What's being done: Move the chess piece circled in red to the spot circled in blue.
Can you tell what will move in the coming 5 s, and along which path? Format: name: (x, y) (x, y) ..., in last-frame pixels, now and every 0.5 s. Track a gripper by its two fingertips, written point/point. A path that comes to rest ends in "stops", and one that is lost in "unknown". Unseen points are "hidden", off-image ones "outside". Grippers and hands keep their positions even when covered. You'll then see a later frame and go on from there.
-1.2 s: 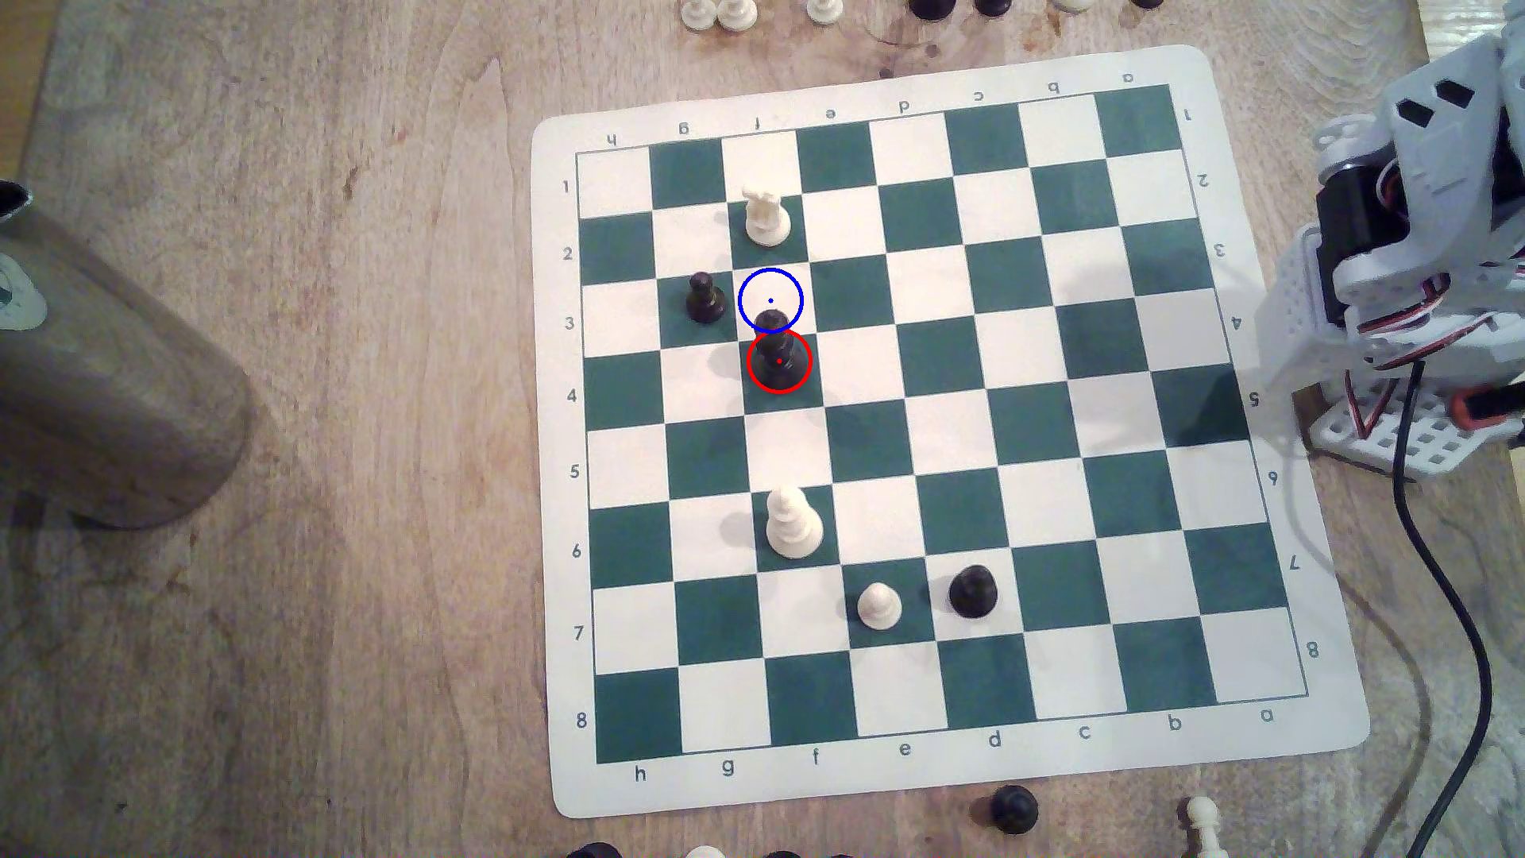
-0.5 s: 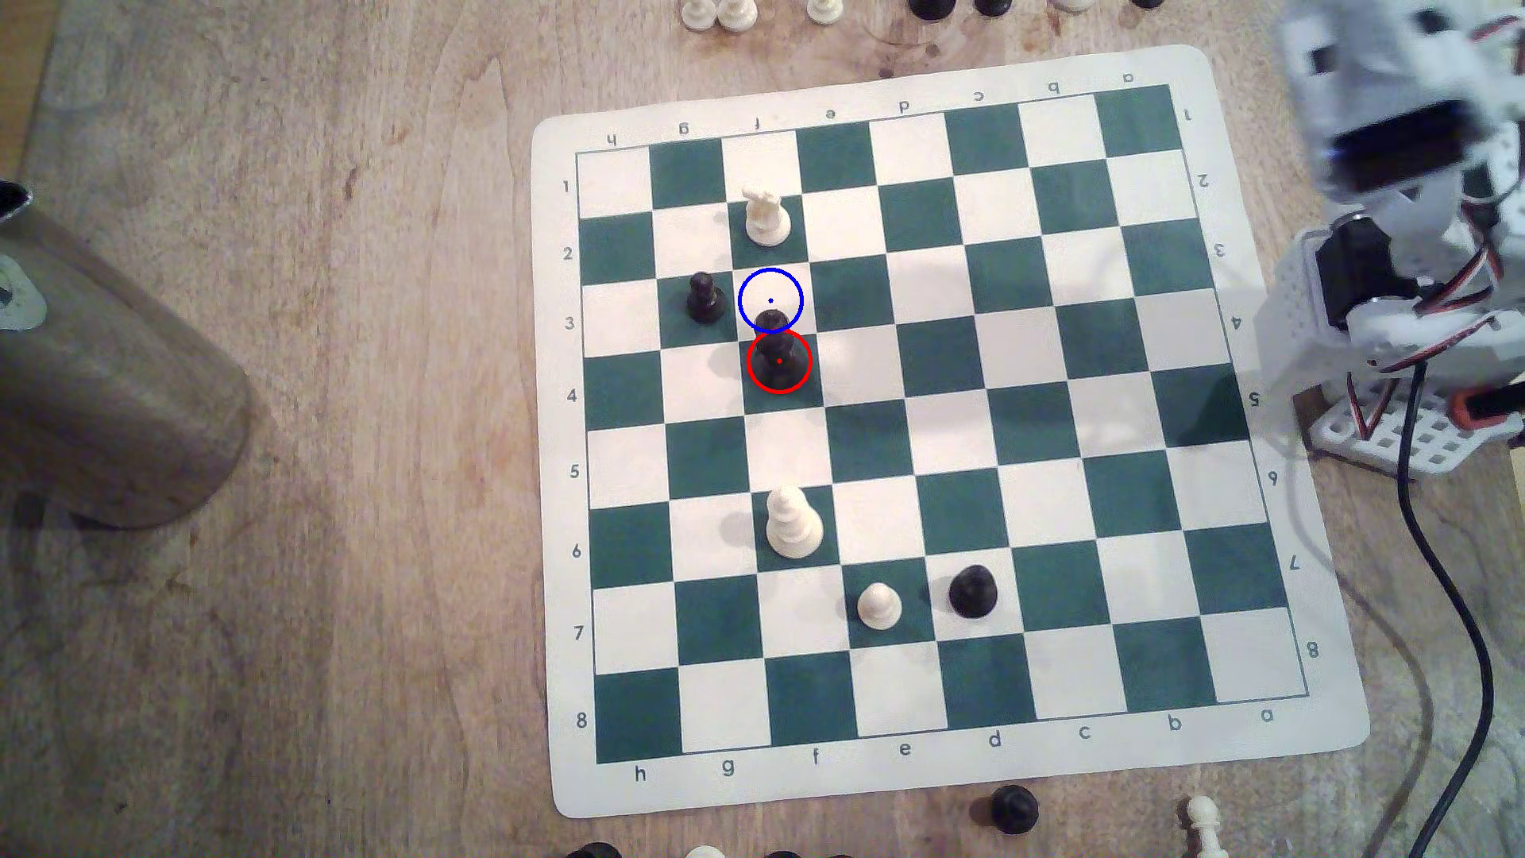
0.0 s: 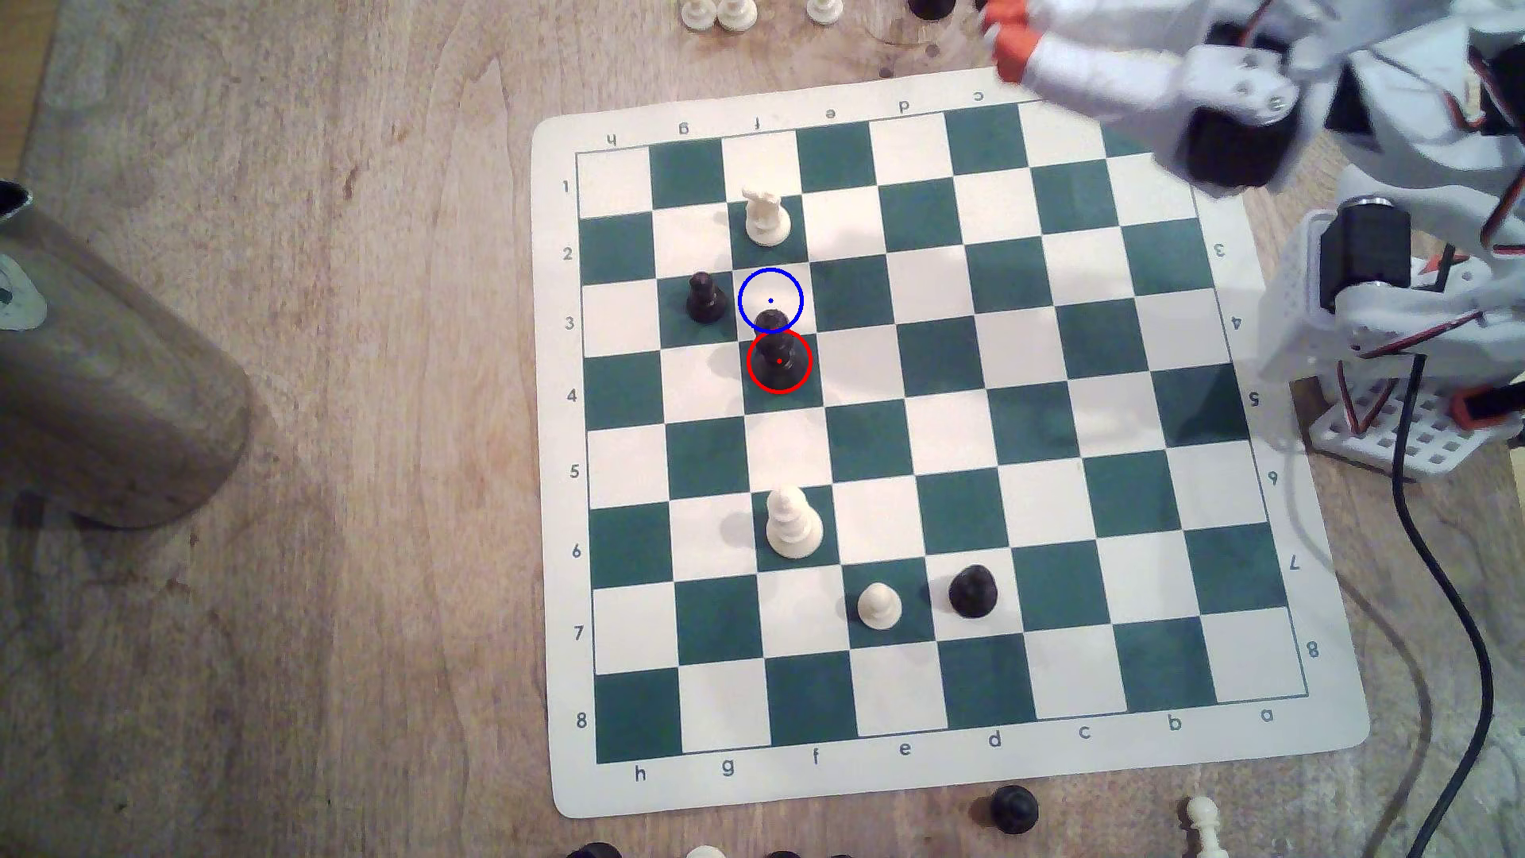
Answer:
tall black chess piece: (777, 353) (777, 353) (777, 353) (777, 353) (777, 353) (777, 353) (777, 353) (777, 351) (775, 326) (771, 298) (770, 292)
gripper: (956, 60)/(956, 60) (886, 239)/(886, 239) (845, 269)/(845, 286) (805, 295)/(805, 325) (790, 290)/(787, 331) (768, 310)/(766, 348) (761, 319)/(759, 351) (758, 322)/(758, 336) (755, 306)/(754, 320) (745, 269)/(743, 283) (755, 276)/(754, 289)

